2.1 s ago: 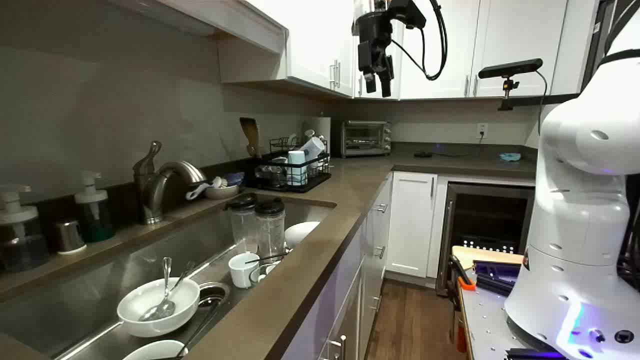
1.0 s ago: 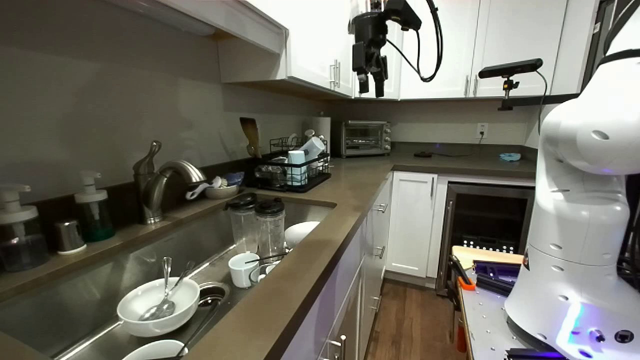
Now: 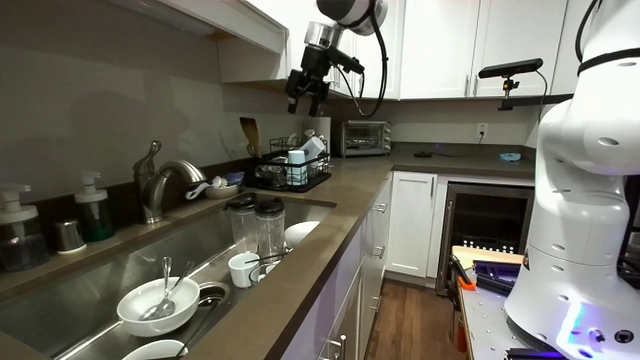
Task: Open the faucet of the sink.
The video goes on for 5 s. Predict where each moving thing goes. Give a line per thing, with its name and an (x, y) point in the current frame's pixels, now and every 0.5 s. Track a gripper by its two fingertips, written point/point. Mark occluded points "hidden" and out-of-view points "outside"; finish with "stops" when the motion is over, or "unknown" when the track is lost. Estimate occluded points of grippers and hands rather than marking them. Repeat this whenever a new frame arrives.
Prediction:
gripper: (312, 117)/(293, 114) (280, 107)/(259, 103) (280, 108)/(258, 104) (278, 118)/(256, 114) (263, 120)/(238, 111) (219, 110)/(192, 104) (207, 120)/(183, 120) (178, 122)/(162, 122) (161, 133)/(157, 132) (172, 138)/(170, 138) (175, 147)/(173, 147)

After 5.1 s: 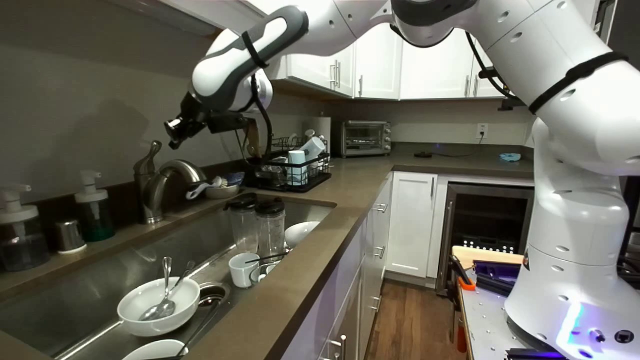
gripper: (173, 147)/(172, 147) (172, 150)/(171, 150) (166, 149)/(165, 149) (162, 150)/(160, 149) (155, 154)/(153, 154) (147, 151)/(145, 151) (150, 155)/(149, 155) (158, 155)/(157, 156) (158, 155)/(157, 155) (156, 154)/(155, 154) (152, 152)/(151, 152)

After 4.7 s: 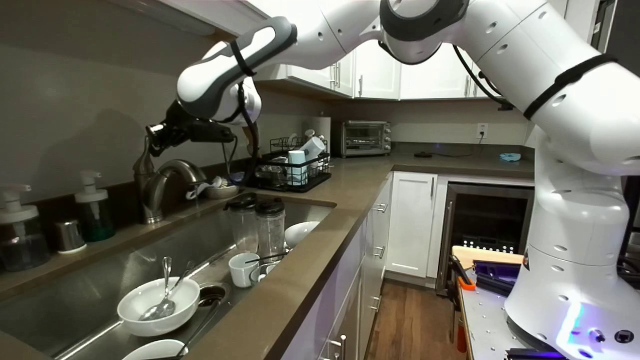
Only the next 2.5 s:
gripper: (155, 154)/(154, 154) (151, 150)/(150, 150) (147, 127)/(146, 127) (149, 117)/(148, 117) (162, 122)/(161, 121) (182, 124)/(181, 123)

